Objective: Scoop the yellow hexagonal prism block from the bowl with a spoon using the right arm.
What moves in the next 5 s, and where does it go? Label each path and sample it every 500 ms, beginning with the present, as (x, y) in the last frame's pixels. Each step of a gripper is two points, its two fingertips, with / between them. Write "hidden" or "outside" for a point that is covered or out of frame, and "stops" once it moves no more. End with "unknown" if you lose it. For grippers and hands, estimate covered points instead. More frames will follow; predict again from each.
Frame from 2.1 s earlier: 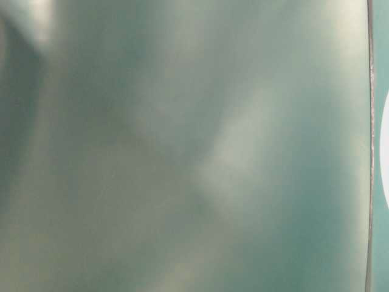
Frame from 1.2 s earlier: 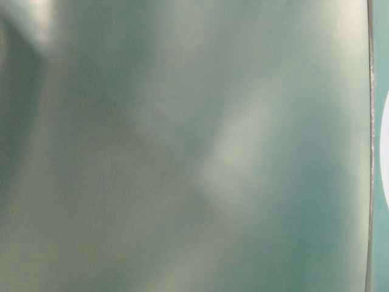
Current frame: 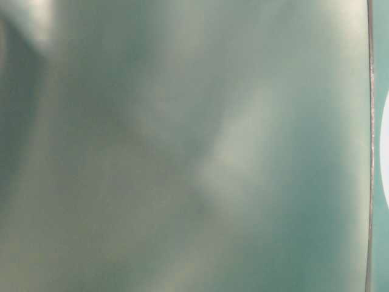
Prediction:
red plastic spoon: hidden hidden hidden hidden hidden hidden hidden (347, 56) (363, 78) hidden hidden
robot gripper: outside outside outside outside outside outside outside (312, 28)/(317, 18) (341, 69)/(343, 62) (371, 82)/(372, 76) (388, 92)/(388, 86)

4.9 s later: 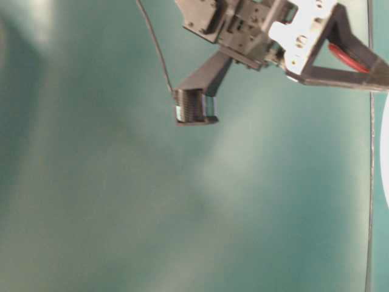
red plastic spoon: hidden hidden hidden (326, 149) (347, 103) (372, 72) (388, 69) hidden hidden hidden hidden
white bowl: (385, 150) (384, 146) (384, 146) (385, 149) (385, 150) (385, 150) (385, 150) (385, 148) (384, 144) (384, 140) (385, 145)
robot gripper: (388, 85)/(388, 80) (388, 121)/(388, 116) (358, 134)/(360, 129) (307, 132)/(312, 126) (322, 94)/(326, 89) (355, 69)/(358, 65) (383, 74)/(385, 70) (388, 92)/(388, 87) (388, 120)/(388, 115) (388, 148)/(388, 143) (383, 149)/(386, 144)

